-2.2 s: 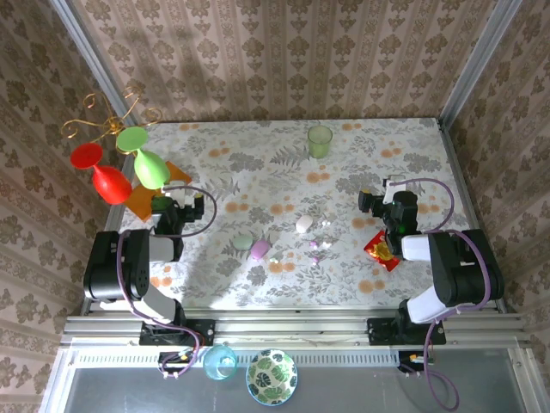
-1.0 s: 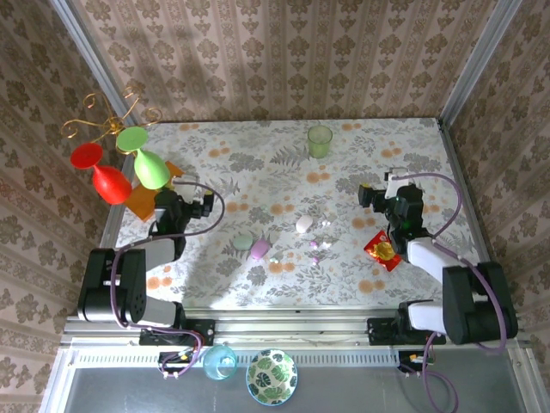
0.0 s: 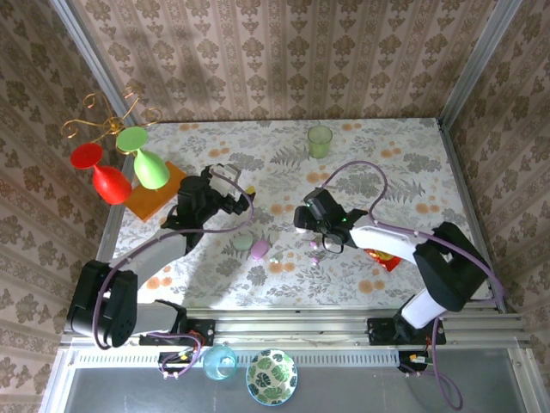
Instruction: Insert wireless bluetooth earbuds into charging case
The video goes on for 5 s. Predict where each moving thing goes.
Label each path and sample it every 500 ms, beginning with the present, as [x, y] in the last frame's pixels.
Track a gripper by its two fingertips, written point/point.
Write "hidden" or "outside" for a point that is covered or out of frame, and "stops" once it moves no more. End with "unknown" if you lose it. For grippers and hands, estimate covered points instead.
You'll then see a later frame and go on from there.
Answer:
white charging case: [303, 224] [300, 225] [297, 225] [296, 225] [289, 234] [287, 234] [287, 234] [287, 234] [290, 224] [298, 206] [290, 212]
robot's left gripper: [227, 169]/[253, 186] [225, 175]/[251, 192] [229, 177]/[254, 195] [229, 179]/[254, 198] [229, 179]/[254, 198] [228, 179]/[253, 197] [227, 179]/[252, 196] [228, 179]/[253, 197] [237, 181]/[259, 201] [273, 199]/[280, 227] [285, 212]/[285, 235]
robot's right gripper: [303, 212]/[326, 215] [297, 215]/[314, 218] [290, 220]/[308, 222] [289, 210]/[306, 213] [284, 228]/[300, 228] [286, 236]/[304, 223] [287, 242]/[299, 229] [289, 240]/[297, 231] [292, 229]/[300, 220] [300, 213]/[305, 204] [292, 220]/[296, 212]

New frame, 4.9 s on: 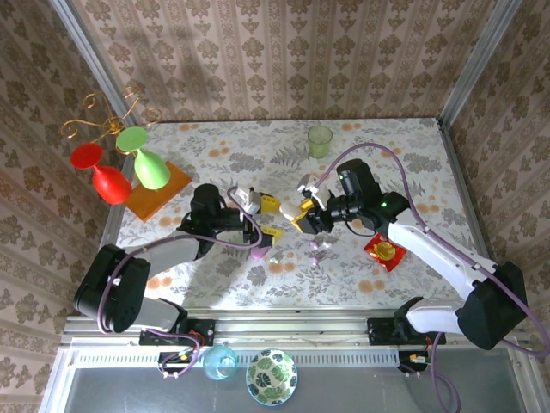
white charging case: [290, 211] [288, 215] [286, 219] [286, 222] [285, 224] [284, 223] [279, 213] [277, 205] stops
robot's left gripper: [284, 209]/[284, 233] [288, 217]/[286, 236] [289, 219]/[287, 235] [288, 224]/[287, 233] [287, 224]/[286, 234] [287, 227]/[286, 238] [280, 213]/[281, 223] [278, 206]/[280, 217] stops
robot's right gripper: [294, 219]/[298, 210] [291, 223]/[293, 214] [291, 226]/[293, 218] [290, 230]/[292, 218] [290, 227]/[294, 211] [292, 215]/[300, 198] [310, 200]/[327, 180] [330, 204]/[351, 205] [325, 219]/[338, 222] [313, 212]/[327, 214] [315, 226]/[328, 227]

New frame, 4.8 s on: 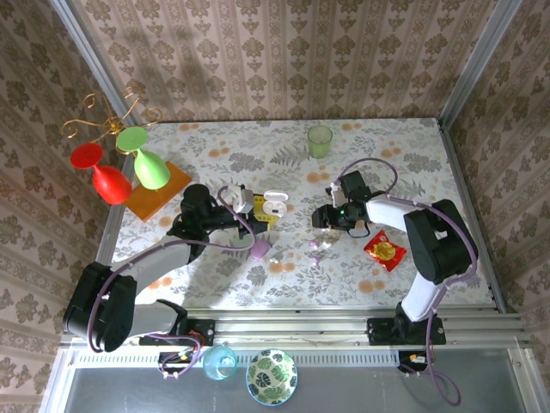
white earbud: [326, 229] [325, 235] [325, 238] hidden hidden hidden hidden [323, 221] [312, 218] [294, 212] [276, 207]
robot's right gripper: [315, 222]/[328, 222] [316, 224]/[329, 223] [318, 229]/[332, 225] [323, 233]/[332, 227] [323, 236]/[330, 231] [324, 236]/[330, 231] [325, 235]/[329, 231] [326, 215]/[331, 215] [312, 207]/[316, 208] [289, 205]/[292, 204] [280, 202]/[283, 201]

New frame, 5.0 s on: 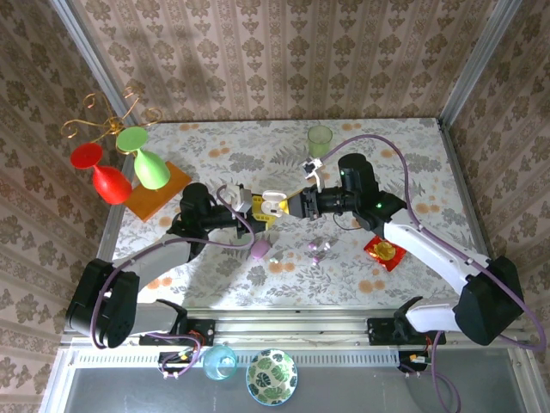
white earbud: [276, 206] [275, 207] [274, 207] [275, 207] [277, 210] [279, 214] [279, 217] stops
robot's right gripper: [281, 202]/[283, 201] [280, 204]/[282, 202] [278, 205]/[283, 201] [280, 203]/[290, 196] [324, 206]/[339, 204] [329, 227]/[345, 229] [321, 237]/[336, 240] [313, 236]/[326, 238] [319, 234]/[330, 236] [320, 239]/[328, 241] [321, 242]/[327, 243]

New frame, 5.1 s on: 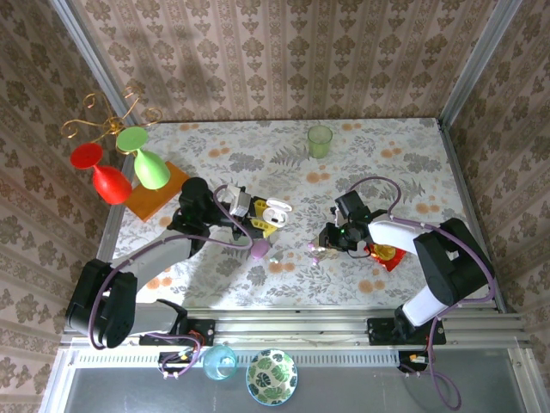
white charging case: [276, 213] [278, 212] [280, 200] [279, 195] stops
white earbud: [279, 220] [281, 218] [284, 205] [283, 200] [281, 196] hidden hidden hidden hidden [281, 201] hidden
white earbud: [321, 249] [322, 250] [322, 228] hidden hidden hidden hidden hidden hidden [272, 200] hidden
robot's left gripper: [279, 215]/[277, 227] [280, 213]/[279, 224] [280, 199]/[283, 210] [279, 195]/[283, 204] [278, 192]/[283, 201] [278, 192]/[283, 201] [278, 192]/[283, 202] [278, 192]/[283, 201] [275, 194]/[280, 203] [277, 199]/[281, 209] [277, 192]/[281, 202]
robot's right gripper: [322, 242]/[327, 243] [325, 242]/[329, 243] [324, 218]/[328, 218] [299, 185]/[303, 184] [286, 189]/[291, 188] [277, 184]/[281, 183] [274, 186]/[279, 185] [272, 187]/[280, 185] [286, 181]/[297, 180] [277, 175]/[288, 174] [287, 180]/[301, 182]

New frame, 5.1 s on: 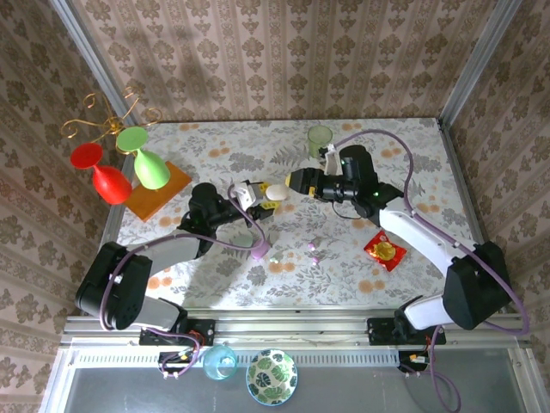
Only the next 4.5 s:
white charging case: [277, 193] [275, 188] [286, 185] [297, 182] [305, 180] [311, 179] stops
purple charging case: [260, 250] [260, 250] [260, 250] [260, 250] [260, 250] [260, 250] [261, 248] [266, 244] [270, 241] [272, 238]
robot's left gripper: [277, 190]/[281, 200] [276, 185]/[280, 195] [273, 180]/[280, 194] [260, 180]/[278, 207] [259, 199]/[276, 225] [247, 208]/[271, 228] [241, 235]/[264, 241] [255, 254]/[276, 253] [275, 247]/[294, 245] [250, 219]/[269, 216]
robot's right gripper: [287, 179]/[300, 183] [279, 178]/[280, 184] [278, 176]/[278, 180] [301, 173]/[304, 176] [312, 171]/[316, 174] [324, 169]/[342, 178] [314, 204]/[333, 207] [315, 207]/[335, 210] [320, 213]/[340, 215] [308, 224]/[328, 215]

